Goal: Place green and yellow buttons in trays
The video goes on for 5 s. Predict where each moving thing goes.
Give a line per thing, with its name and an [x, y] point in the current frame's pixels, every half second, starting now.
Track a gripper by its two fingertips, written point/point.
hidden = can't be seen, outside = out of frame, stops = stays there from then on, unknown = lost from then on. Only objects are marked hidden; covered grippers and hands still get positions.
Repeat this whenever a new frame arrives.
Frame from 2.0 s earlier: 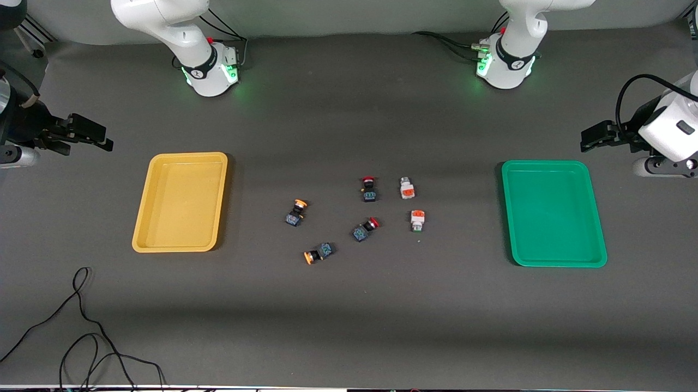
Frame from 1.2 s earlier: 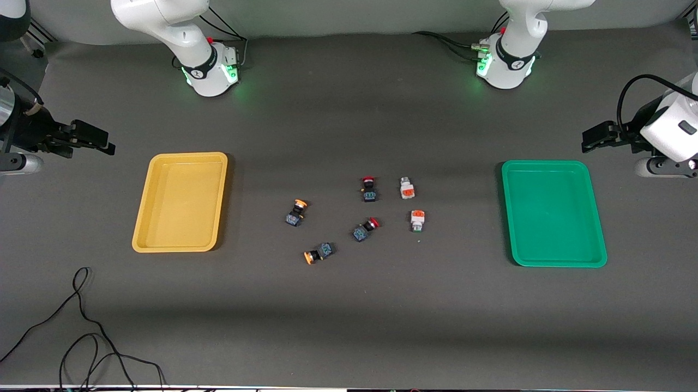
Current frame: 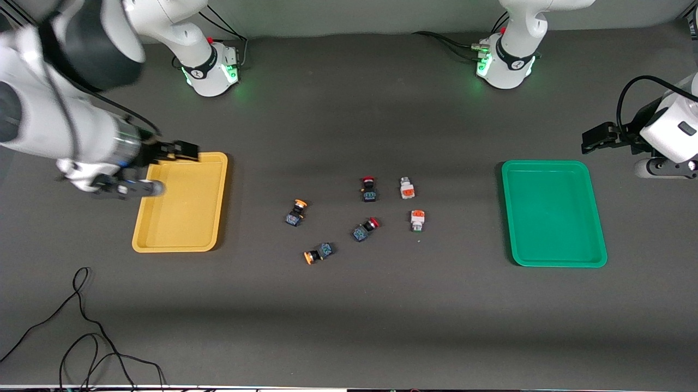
black button with yellow cap: [297, 212] [297, 212] [297, 212] [296, 212] [279, 212] [222, 210] [182, 204] [178, 205] [179, 206] [179, 206] hidden
white and orange button: [407, 187] [407, 187] [407, 187] [407, 187] [407, 187] hidden hidden hidden hidden [547, 184] [533, 209]
robot's left gripper: [585, 150]/[631, 150] [573, 154]/[617, 154] [497, 160]/[536, 158] [415, 150]/[452, 146] [403, 169]/[435, 164] [394, 194]/[422, 189] [399, 197]/[416, 194] [406, 196]/[418, 193] [469, 184]/[483, 181] [552, 196]/[567, 195] [528, 220]/[541, 219]
robot's right gripper: [160, 160]/[197, 157] [233, 184]/[266, 183] [264, 205]/[293, 209] [283, 208]/[310, 213] [285, 213]/[298, 216] [224, 209]/[237, 215] [173, 200]/[186, 203] [171, 200]/[183, 202] [163, 204]/[189, 208] [184, 215]/[212, 223] [239, 226]/[263, 242]

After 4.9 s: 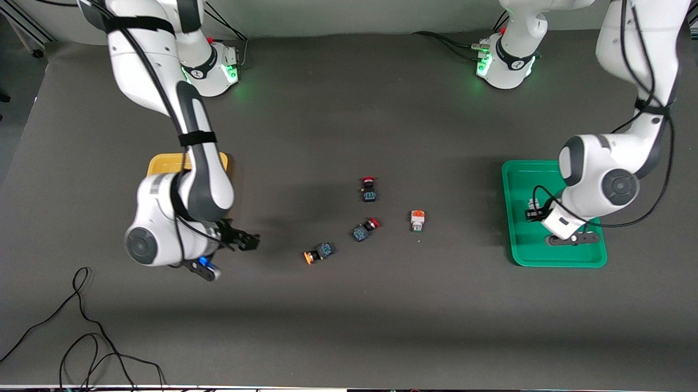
black button with yellow cap: [318, 254] [318, 254] [318, 254] [305, 251] [253, 232] [201, 203] [198, 195] stops
white and orange button: [418, 220] [418, 220] [418, 220] [418, 220] [418, 220] hidden hidden hidden hidden hidden [610, 208]
robot's left gripper: [530, 219]/[542, 218] [535, 220]/[564, 219] [567, 219]/[605, 218] [487, 212]/[524, 212] [427, 196]/[462, 200] [404, 208]/[435, 212] [405, 217]/[434, 221] [412, 220]/[426, 221] [430, 220]/[444, 219] [511, 204]/[527, 203] [606, 207]/[622, 208]
robot's right gripper: [233, 223]/[258, 238] [284, 246]/[302, 267] [309, 244]/[325, 263] [313, 246]/[321, 255] [244, 236]/[254, 245] [195, 192]/[206, 197] [194, 190]/[204, 193] [171, 192]/[192, 197] [105, 170]/[135, 174] [69, 143]/[102, 147] [64, 136]/[99, 142]

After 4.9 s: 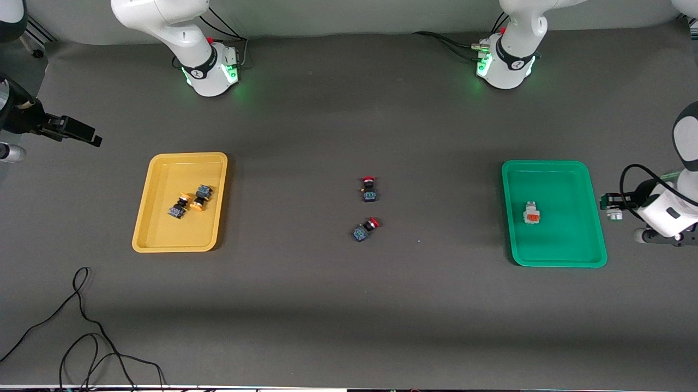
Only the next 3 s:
white and orange button: [613, 208] [592, 209] [570, 210] stops
robot's left gripper: [603, 206]/[620, 206] [571, 212]/[585, 213] [566, 211]/[593, 212] [626, 184]/[666, 187] [618, 152]/[662, 158] [578, 142]/[624, 148] [584, 138]/[629, 142]
robot's right gripper: [64, 138]/[99, 143] [61, 129]/[96, 131] [59, 138]/[95, 138] [51, 144]/[87, 145] [49, 150]/[89, 146] [61, 174]/[103, 164] [50, 175]/[91, 167]

